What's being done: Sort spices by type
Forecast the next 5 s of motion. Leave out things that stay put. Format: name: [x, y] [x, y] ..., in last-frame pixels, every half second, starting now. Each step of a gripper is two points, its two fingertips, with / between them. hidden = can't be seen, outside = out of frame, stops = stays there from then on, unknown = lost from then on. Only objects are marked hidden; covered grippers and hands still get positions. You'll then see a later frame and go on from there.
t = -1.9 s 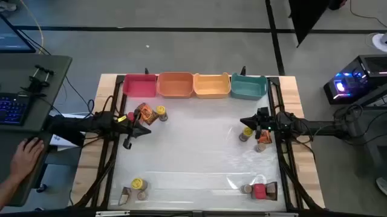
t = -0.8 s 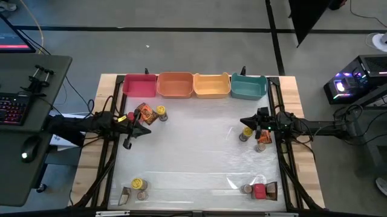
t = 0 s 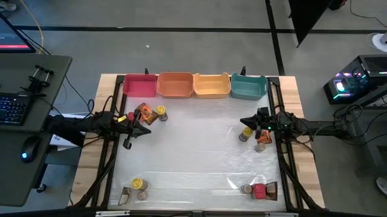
robot's left gripper: [151, 133]/[151, 133] [151, 133]/[151, 133] [151, 133]/[151, 133] [151, 133]/[151, 133] [145, 122]/[145, 122] [136, 99]/[136, 99] [155, 107]/[157, 111] [164, 106]/[166, 118] [162, 101]/[163, 112] [162, 106]/[162, 116] [163, 106]/[164, 116]

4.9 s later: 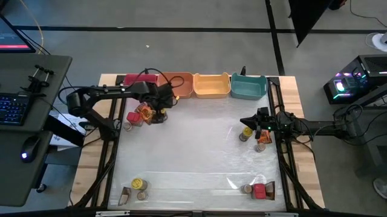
yellow-capped spice bottle: [162, 113] [162, 113] [164, 89] [143, 72] [145, 75] [148, 77] [150, 80] stops
robot's left gripper: [162, 106]/[163, 117] [162, 108]/[162, 115] [159, 79]/[161, 87] [133, 69]/[139, 73] [142, 73]/[148, 75] [146, 77]/[153, 79] [146, 77]/[152, 79] [144, 76]/[153, 79] [145, 71]/[155, 74] [143, 59]/[153, 61] [175, 83]/[177, 90]

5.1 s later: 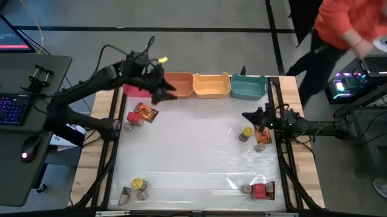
yellow-capped spice bottle: [246, 134] [246, 134] [246, 134] [239, 131] [233, 128] [222, 125] [197, 121] [178, 118] [172, 118] stops
robot's left gripper: [175, 91]/[176, 99] [156, 79]/[153, 90] [153, 78]/[152, 90] [159, 81]/[159, 93] [165, 83]/[165, 95] [161, 87]/[161, 98] [160, 90]/[160, 101] [160, 90]/[160, 101] [158, 94]/[158, 105] [172, 107]/[173, 118] [173, 109]/[171, 119]
robot's right gripper: [243, 112]/[243, 112] [251, 96]/[251, 96] [237, 116]/[237, 116] [250, 133]/[250, 133] [245, 130]/[245, 130] [217, 123]/[217, 123] [197, 120]/[197, 120] [174, 115]/[174, 115] [185, 107]/[185, 107] [235, 113]/[235, 113] [244, 125]/[244, 125]

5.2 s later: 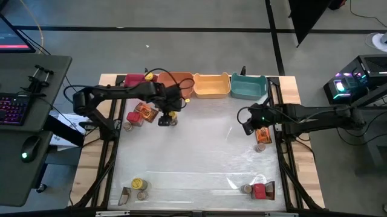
yellow-capped spice bottle: [172, 118] [172, 118] [166, 106] [152, 83] stops
robot's left gripper: [173, 109]/[171, 119] [173, 112]/[172, 121] [168, 107]/[168, 113] [141, 80]/[147, 84] [146, 83]/[152, 86] [147, 82]/[154, 85] [147, 83]/[154, 86] [148, 82]/[154, 86] [147, 82]/[155, 85] [146, 82]/[155, 86] [143, 76]/[153, 81]

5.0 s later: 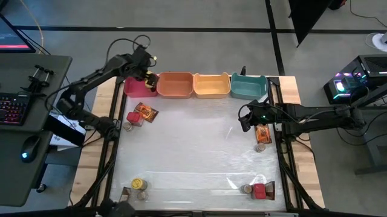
yellow-capped spice bottle: [140, 184] [140, 184] [140, 184] [140, 184] [140, 184] [139, 184] [137, 183] hidden hidden [165, 126] [165, 126]
robot's left gripper: [143, 76]/[153, 81] [165, 112]/[168, 119] [136, 168]/[134, 178] [138, 187]/[138, 187] [137, 184]/[137, 184] [134, 183]/[134, 183] [134, 184]/[134, 184] [150, 161]/[150, 161] [164, 139]/[164, 139] [164, 123]/[164, 123] [165, 119]/[164, 121]

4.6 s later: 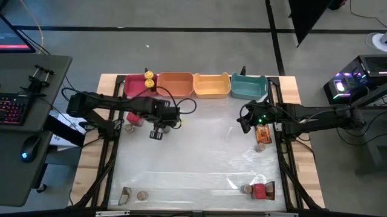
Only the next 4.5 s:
yellow-capped spice bottle: [165, 126] [165, 126] [165, 126] [165, 126] [165, 126] [161, 109] [152, 90] [142, 79] [139, 76] [140, 78]
robot's left gripper: [165, 122]/[165, 122] [164, 117]/[164, 122] [165, 113]/[165, 125] [164, 117]/[164, 129] [167, 119]/[167, 128] [164, 112]/[164, 120] [137, 71]/[143, 75] [131, 67]/[138, 69] [133, 72]/[141, 73] [134, 72]/[143, 73]

